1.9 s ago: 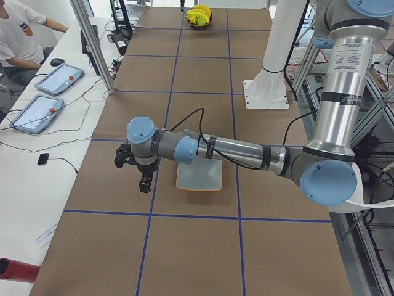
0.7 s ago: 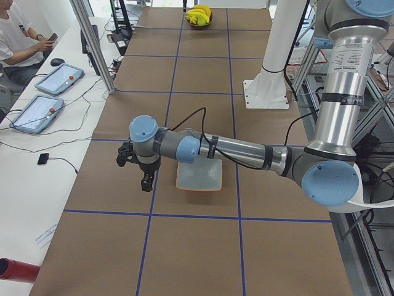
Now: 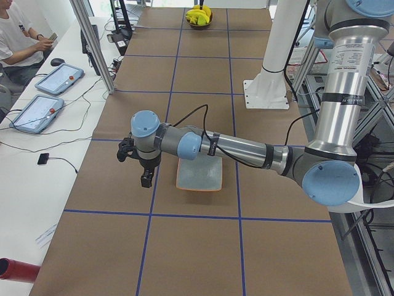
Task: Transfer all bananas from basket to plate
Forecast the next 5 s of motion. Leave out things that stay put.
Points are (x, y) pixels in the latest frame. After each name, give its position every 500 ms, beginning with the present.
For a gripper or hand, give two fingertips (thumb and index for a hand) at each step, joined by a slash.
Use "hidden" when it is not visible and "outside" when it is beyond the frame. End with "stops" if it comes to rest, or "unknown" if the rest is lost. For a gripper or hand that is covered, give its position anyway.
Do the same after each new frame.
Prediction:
black bottle: (91, 59) (91, 59) (91, 59) (91, 59) (91, 59) (91, 59) (91, 59) (91, 59) (91, 59) (90, 57) (78, 46)
hand on the left: (49, 41)/(54, 41) (49, 44)/(54, 45) (50, 47)/(54, 48) (48, 54)/(52, 55) (44, 63)/(48, 65) (43, 65)/(47, 67) (43, 65)/(47, 68) (44, 58)/(48, 61) (54, 43)/(57, 48) (84, 52)/(86, 62) (76, 45)/(81, 51)
robot's right gripper: (201, 10)/(202, 4) (208, 8)/(210, 2) (207, 8)/(211, 4) (207, 9)/(212, 6) (206, 10)/(211, 6) (207, 10)/(211, 7) (206, 10)/(209, 9) (203, 10)/(205, 8) (207, 9)/(209, 7) stops

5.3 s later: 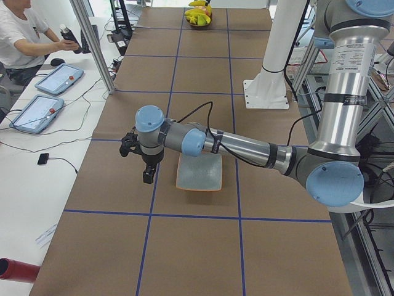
yellow banana: (199, 3) (187, 17) (177, 30) hidden hidden hidden hidden hidden hidden hidden hidden
black bottle: (71, 39) (55, 43) (41, 47) (42, 48) (43, 49) (44, 49) (36, 41) (28, 32) (21, 22) (12, 9) hidden
hand on the left: (72, 42)/(78, 45) (58, 45)/(63, 48) (45, 49)/(49, 51) (45, 49)/(50, 51) (45, 50)/(50, 52) (46, 51)/(50, 52) (38, 40)/(44, 43) (31, 29)/(37, 33) (27, 23)/(33, 28) outside outside
hand on the right: outside outside (41, 40)/(46, 43) (41, 39)/(46, 42) (41, 37)/(45, 41) (41, 36)/(45, 39) (41, 34)/(45, 37) (41, 31)/(44, 35) stops
robot's left gripper: (151, 181)/(158, 162) (151, 170)/(155, 150) (150, 138)/(152, 120) (161, 103)/(160, 87) (170, 77)/(168, 62) (171, 64)/(169, 49) (172, 60)/(168, 46) (175, 58)/(171, 44) (177, 55)/(173, 42) (177, 55)/(173, 43) (177, 52)/(175, 46)
robot's right gripper: (203, 5)/(204, 4) (191, 15)/(192, 14) (184, 36)/(185, 35) (184, 47)/(185, 47) (184, 49)/(186, 50) (188, 50)/(189, 50) stops

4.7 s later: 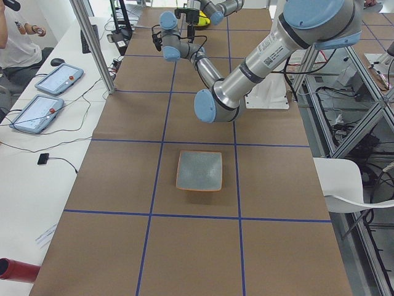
yellow banana: hidden hidden hidden (182, 79) (184, 105) (186, 144) (192, 163) (195, 168) (196, 168) (197, 169) (199, 171)
black bottle: (9, 3) hidden hidden (18, 14) (22, 20) (27, 28) (31, 32) (34, 36) (38, 42) (42, 47) (43, 49)
hand on the left: outside outside outside (14, 4)/(21, 9) (20, 11)/(26, 16) (28, 22)/(35, 27) (32, 26)/(38, 31) (35, 31)/(41, 35) (40, 39)/(45, 42) (44, 47)/(49, 49) (44, 49)/(49, 51)
robot's left gripper: (177, 53)/(174, 45) (177, 52)/(175, 46) (177, 53)/(175, 47) (182, 71)/(180, 65) (175, 108)/(172, 101) (177, 150)/(176, 143) (186, 167)/(184, 161) (189, 173)/(187, 167) (189, 172)/(187, 166) (190, 173)/(188, 164) (190, 171)/(188, 158)
robot's right gripper: (189, 47)/(190, 48) (189, 47)/(190, 48) (190, 43)/(191, 45) (188, 39)/(191, 41) (183, 35)/(187, 35) stops

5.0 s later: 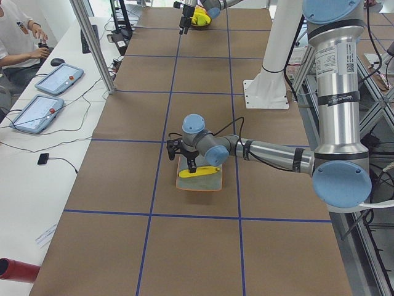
black bottle: (43, 49) (43, 50) (42, 50) (38, 46) (55, 46) (82, 49) (85, 53) (88, 56) stops
hand on the left: (44, 49)/(49, 51) (44, 50)/(49, 52) (43, 49)/(48, 51) (39, 43)/(44, 45) (54, 43)/(60, 46) (79, 46)/(84, 51) (50, 58)/(54, 63) (22, 70)/(23, 75) (8, 75)/(9, 80) (10, 73)/(11, 78) (11, 72)/(12, 75)
robot's left gripper: (190, 171)/(188, 158) (188, 174)/(188, 156) (183, 175)/(184, 157) (182, 172)/(184, 154) (182, 170)/(184, 152) (183, 168)/(184, 150) (183, 166)/(184, 148) (185, 159)/(186, 141) (184, 158)/(185, 140) stops
robot's right gripper: (181, 35)/(185, 34) (184, 30)/(187, 28) (192, 19)/(194, 15) (203, 15)/(207, 11) (205, 15)/(211, 12) (204, 16)/(211, 14) (204, 18)/(211, 16) (206, 19)/(212, 17) (207, 20)/(213, 17) (207, 21)/(213, 19) (208, 22)/(211, 21)

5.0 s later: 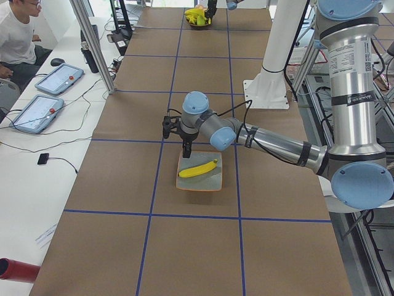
yellow banana: (195, 12) (198, 13) (201, 14) (198, 13) (195, 13) (190, 17) (184, 25) (178, 34) (178, 41) (179, 47) (179, 52)
hand on the left: (11, 72)/(12, 75) (19, 64)/(22, 67) (27, 56)/(31, 59) (30, 59)/(34, 62) (34, 61)/(38, 65) stops
hand on the right: (37, 38)/(41, 41) (36, 39)/(40, 42) (35, 39)/(38, 44) (36, 47)/(39, 52) (37, 56)/(41, 60) (38, 59)/(41, 64) stops
robot's left gripper: (184, 156)/(185, 138) (184, 153)/(184, 135) (183, 151)/(183, 133) (183, 151)/(183, 133) (179, 148)/(178, 130) (164, 124)/(161, 107) (169, 95)/(165, 79) (170, 79)/(167, 63) (173, 67)/(169, 51) (174, 62)/(169, 47) (175, 60)/(169, 45)
robot's right gripper: (208, 22)/(211, 21) (208, 21)/(211, 20) (210, 18)/(213, 17) (212, 15)/(214, 14) (208, 14)/(210, 13) (195, 18)/(197, 17) (186, 23)/(187, 23) (187, 38)/(189, 38) (190, 47)/(192, 47) (190, 53)/(193, 53) (188, 53)/(191, 53)

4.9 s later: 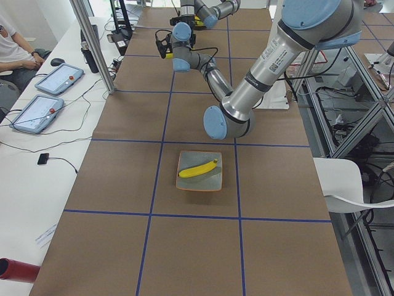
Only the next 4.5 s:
yellow banana: (179, 52) (180, 51) (181, 50) (182, 49) (183, 49) (184, 52) (184, 66) (184, 79) (185, 94) (189, 116)
robot's left gripper: (175, 60)/(169, 45) (175, 59)/(169, 44) (175, 58)/(169, 43) (175, 58)/(169, 43) (173, 54)/(169, 46) (172, 53)/(169, 46) (172, 53)/(170, 46) (176, 69)/(173, 62) (177, 102)/(173, 95) (183, 129)/(179, 123)
robot's right gripper: (189, 53)/(192, 53) (187, 51)/(191, 52) (188, 50)/(191, 51) (189, 48)/(192, 49) (190, 48)/(193, 49) (190, 48)/(194, 49) (187, 44)/(195, 47) (187, 39)/(194, 43) (182, 39)/(189, 42) (179, 42)/(185, 44)

